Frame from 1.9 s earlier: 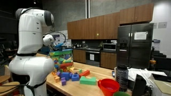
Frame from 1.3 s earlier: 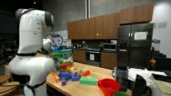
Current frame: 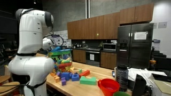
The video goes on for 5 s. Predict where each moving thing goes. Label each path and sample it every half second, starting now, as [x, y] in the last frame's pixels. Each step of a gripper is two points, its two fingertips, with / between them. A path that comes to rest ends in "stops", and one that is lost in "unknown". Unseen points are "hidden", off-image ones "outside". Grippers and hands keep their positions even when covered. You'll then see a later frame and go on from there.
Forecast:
green cylinder block: [60, 61] [60, 61] [61, 61] [63, 58] [65, 55] [67, 52] [68, 52] [63, 58] [62, 59] stops
gripper: [60, 60]/[57, 62] [60, 60]/[58, 62] [61, 60]/[59, 62] [62, 58]/[61, 59] [64, 55]/[63, 56] [67, 52]/[65, 53] [70, 49]/[69, 50] [73, 45]/[72, 46] [72, 44]/[71, 46] [72, 45]/[70, 46] [68, 47]/[64, 49]

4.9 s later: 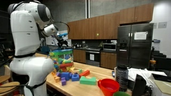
green cylinder block: [61, 60] [61, 60] [61, 60] [61, 60] [61, 60] [61, 60] [61, 60] [61, 60] [61, 60] [62, 58] [65, 56]
gripper: [69, 47]/[65, 49] [65, 49]/[60, 51] [63, 52]/[57, 54] [61, 56]/[56, 59] [62, 56]/[57, 60] [62, 56]/[57, 60] [61, 57]/[58, 60] [61, 58]/[59, 59] [60, 58]/[60, 59] [62, 56]/[62, 56] [64, 54]/[64, 54]

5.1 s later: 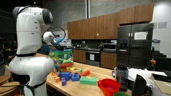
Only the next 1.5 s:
green cylinder block: [65, 56] [70, 50] [76, 52] hidden
gripper: [64, 54]/[64, 54] [69, 49]/[69, 49] [74, 44]/[74, 44] [77, 38]/[77, 38]

